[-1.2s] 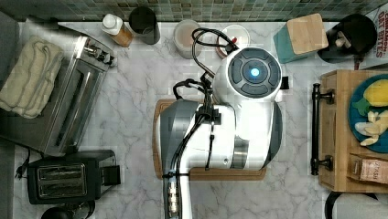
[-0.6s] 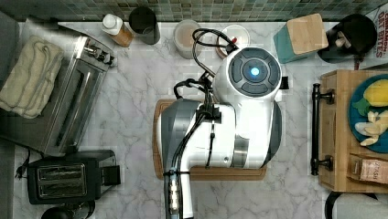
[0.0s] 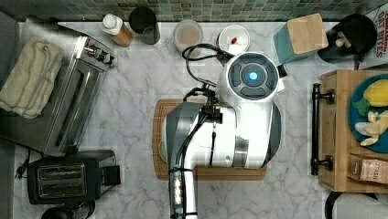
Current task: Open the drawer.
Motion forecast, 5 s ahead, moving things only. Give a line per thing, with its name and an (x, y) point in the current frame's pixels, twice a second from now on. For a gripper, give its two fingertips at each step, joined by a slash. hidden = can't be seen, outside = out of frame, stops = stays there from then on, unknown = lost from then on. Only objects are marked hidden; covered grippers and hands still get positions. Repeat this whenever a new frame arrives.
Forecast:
wooden drawer with black handle: (330, 129) (330, 129) (330, 129) (330, 129) (330, 129) (330, 129) (330, 129) (330, 129) (330, 129) (323, 129) (315, 129)
gripper: (246, 106)/(216, 93) (261, 111)/(231, 105) (289, 120)/(259, 114) (328, 127)/(297, 122) (335, 130)/(305, 126) (325, 132)/(296, 128) (323, 133)/(296, 132) (325, 129)/(298, 128) (324, 129)/(298, 128) (319, 130)/(293, 130) (308, 130)/(283, 125)

